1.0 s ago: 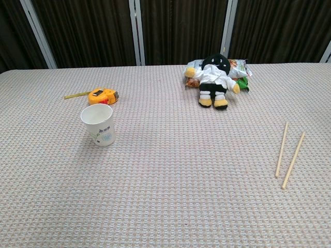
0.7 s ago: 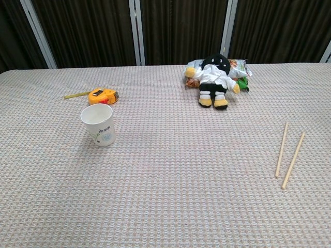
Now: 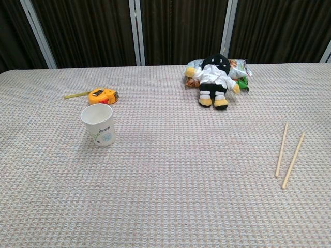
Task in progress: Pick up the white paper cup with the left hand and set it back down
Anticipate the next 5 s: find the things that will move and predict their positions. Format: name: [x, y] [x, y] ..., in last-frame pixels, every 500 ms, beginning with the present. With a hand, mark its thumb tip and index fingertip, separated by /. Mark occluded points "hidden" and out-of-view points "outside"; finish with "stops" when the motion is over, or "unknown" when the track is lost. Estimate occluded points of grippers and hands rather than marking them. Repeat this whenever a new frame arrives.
white paper cup: [99, 125] [99, 125] [99, 125] [102, 125] [112, 128] [108, 133] [97, 137] [98, 139] [112, 136] [132, 132] [113, 142]
left robot hand: outside [56, 122]/[71, 74] [87, 130]/[98, 96] [99, 129]/[105, 105] [109, 131]/[111, 108] [101, 138]/[105, 108] [93, 145]/[101, 110] [103, 149]/[107, 125] [118, 145]/[118, 122] [140, 138]/[135, 115] [113, 150]/[109, 121]

